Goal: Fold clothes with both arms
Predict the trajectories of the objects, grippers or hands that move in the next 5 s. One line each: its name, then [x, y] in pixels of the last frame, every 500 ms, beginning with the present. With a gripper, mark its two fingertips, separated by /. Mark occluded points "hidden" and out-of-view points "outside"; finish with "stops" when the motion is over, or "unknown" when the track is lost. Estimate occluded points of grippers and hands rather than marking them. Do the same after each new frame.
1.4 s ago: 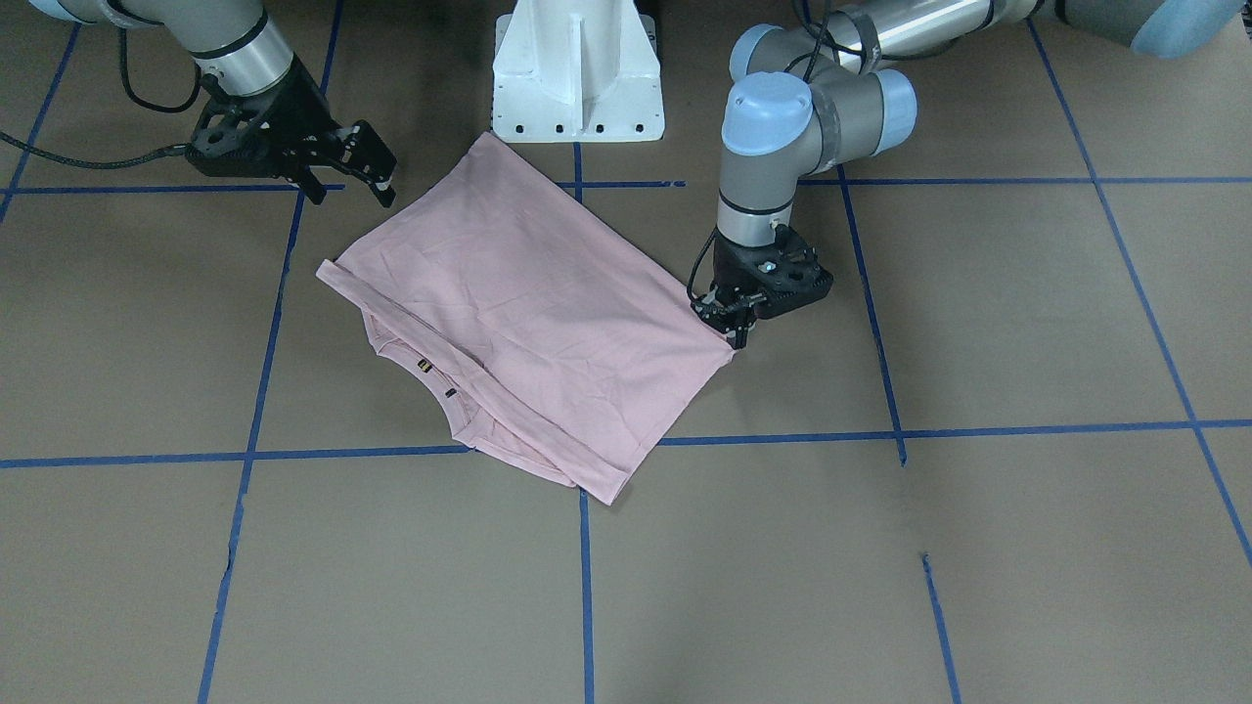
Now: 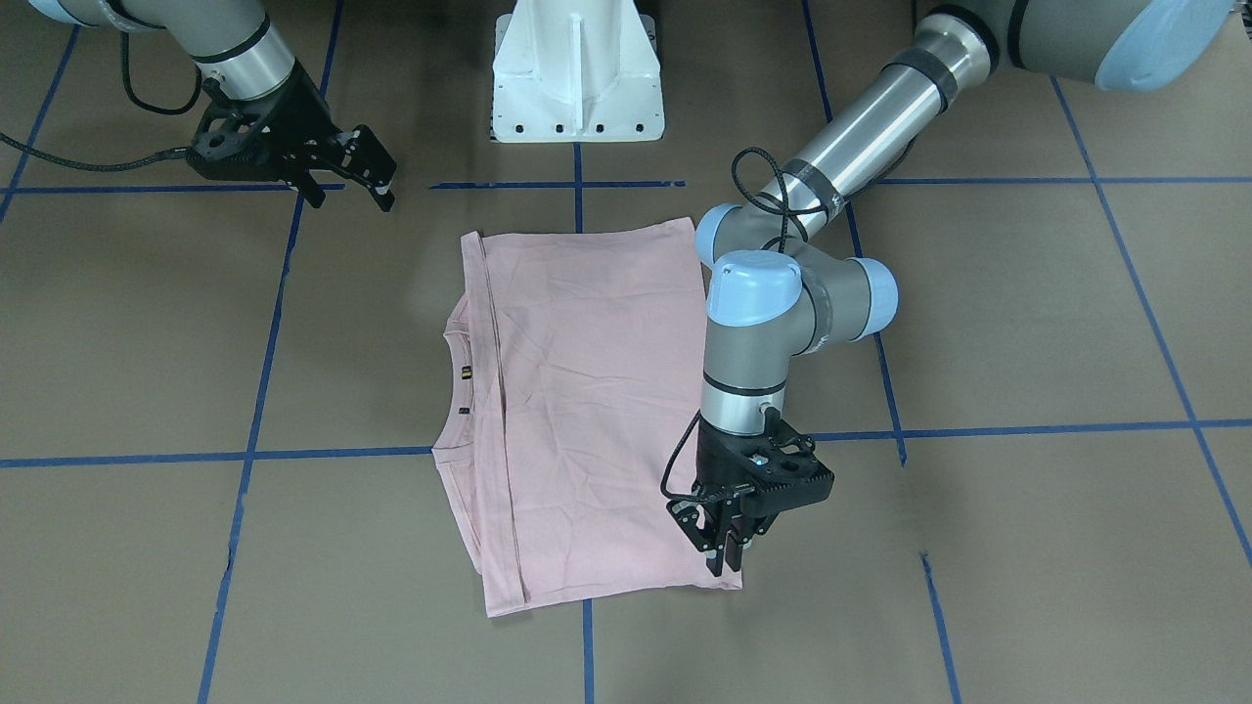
pink T-shirt: [591, 413] [591, 413] [591, 413] [591, 413] [591, 413] [591, 412] [592, 410] [593, 407] [599, 393] stops
robot's left gripper: [726, 572]/[718, 574] [738, 539]/[669, 554] [747, 422]/[683, 440] [717, 280]/[666, 306] [694, 234]/[648, 264] [701, 227]/[658, 257] [697, 226]/[658, 253] [685, 225]/[659, 242] [669, 210]/[668, 211] stops
robot's right gripper: [389, 208]/[325, 206] [385, 215]/[321, 212] [384, 217]/[319, 215] [385, 217]/[320, 215] [387, 217]/[323, 215] [391, 217]/[326, 216] [390, 218]/[325, 217] [390, 218]/[325, 217] [390, 218]/[325, 217] [427, 234]/[363, 228] [497, 241]/[437, 225]

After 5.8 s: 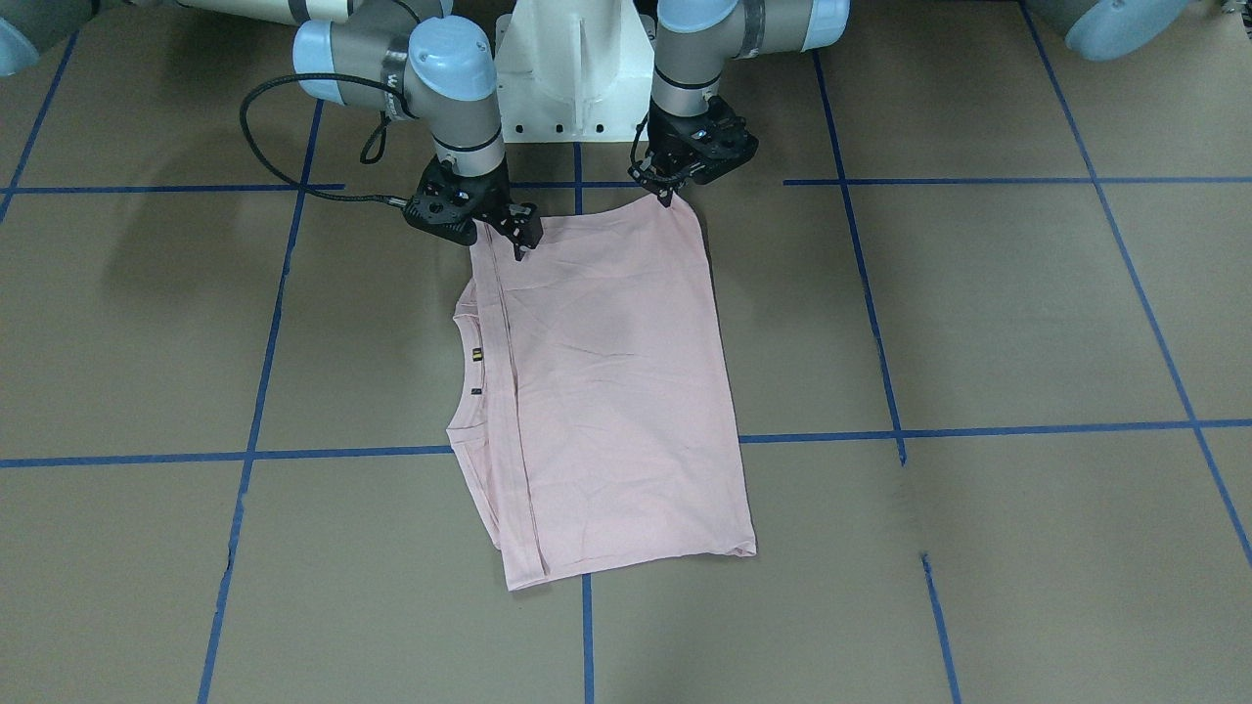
pink T-shirt: [603, 387] [603, 387] [603, 387] [601, 385] [600, 383] [594, 371] [583, 342] [577, 330] [577, 336] [577, 349] [577, 367]
robot's left gripper: [664, 203]/[663, 204] [664, 204]/[663, 205] [664, 203]/[662, 204] [663, 204]/[661, 204] [663, 204]/[661, 205] [662, 199]/[660, 200] [654, 179]/[652, 180] [647, 164]/[645, 165] [644, 173]/[642, 174] [654, 200]/[652, 200] [660, 212]/[658, 213]
robot's right gripper: [523, 261]/[467, 240] [524, 257]/[469, 236] [520, 255]/[473, 237] [512, 249]/[490, 241] [506, 241]/[504, 241] [508, 228]/[506, 228] [515, 183]/[513, 182] [500, 183]/[498, 183] [499, 214]/[497, 213] [489, 239]/[487, 238] [482, 255]/[480, 254]

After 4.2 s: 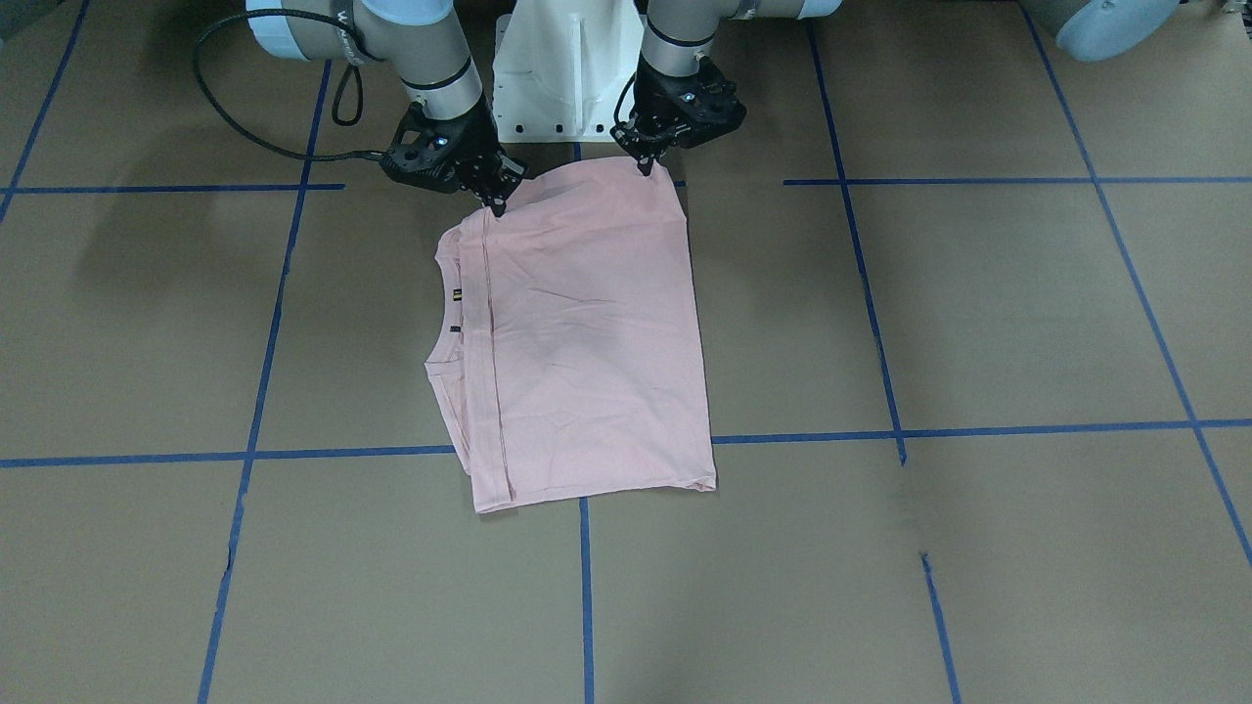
pink T-shirt: [577, 338] [577, 357] [577, 375] [580, 401] [580, 421] [572, 426] stops
robot's left gripper: [647, 185]/[645, 186] [659, 207]/[657, 208] [660, 224]/[659, 224] [686, 350]/[684, 351] [736, 440]/[718, 451] [770, 439]/[715, 470] [889, 452]/[824, 475] [1133, 420]/[1045, 430] outside outside outside
robot's right gripper: [496, 227]/[494, 226] [485, 246]/[483, 245] [484, 272]/[482, 271] [506, 389]/[503, 388] [487, 509]/[470, 500] [482, 553]/[420, 521] [346, 543]/[268, 519] [74, 448]/outside outside outside outside

